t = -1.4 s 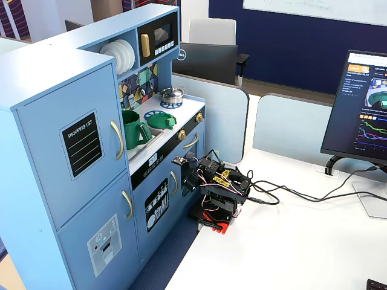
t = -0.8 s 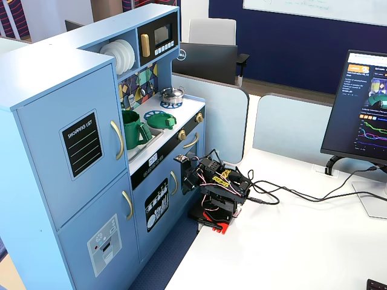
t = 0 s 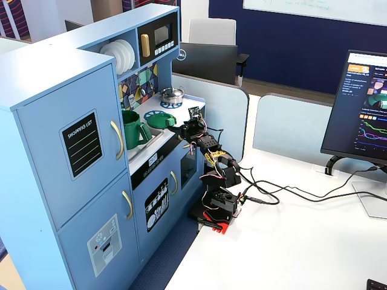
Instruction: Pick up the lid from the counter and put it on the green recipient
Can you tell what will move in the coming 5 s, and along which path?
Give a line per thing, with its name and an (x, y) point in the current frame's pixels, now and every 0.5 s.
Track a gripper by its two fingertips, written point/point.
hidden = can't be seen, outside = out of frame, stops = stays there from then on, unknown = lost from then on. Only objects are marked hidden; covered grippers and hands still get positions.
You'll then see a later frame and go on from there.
green lid: (161, 121) (161, 121) (160, 121) (159, 118) (152, 100) (134, 103) (132, 109) (130, 116) stops
black robot gripper: (167, 127)/(175, 125) (166, 125)/(172, 123) (164, 122)/(168, 120) (162, 117)/(165, 115) (158, 101)/(161, 99) (140, 101)/(144, 99) (136, 107)/(141, 104) (132, 112)/(137, 109) (130, 111)/(140, 104) (135, 118)/(146, 109) (164, 160)/(167, 156)

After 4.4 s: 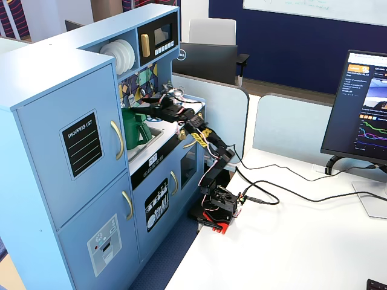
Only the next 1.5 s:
black robot gripper: (129, 109)/(141, 100) (158, 152)/(163, 146) (181, 188)/(181, 186) (183, 196)/(183, 195)

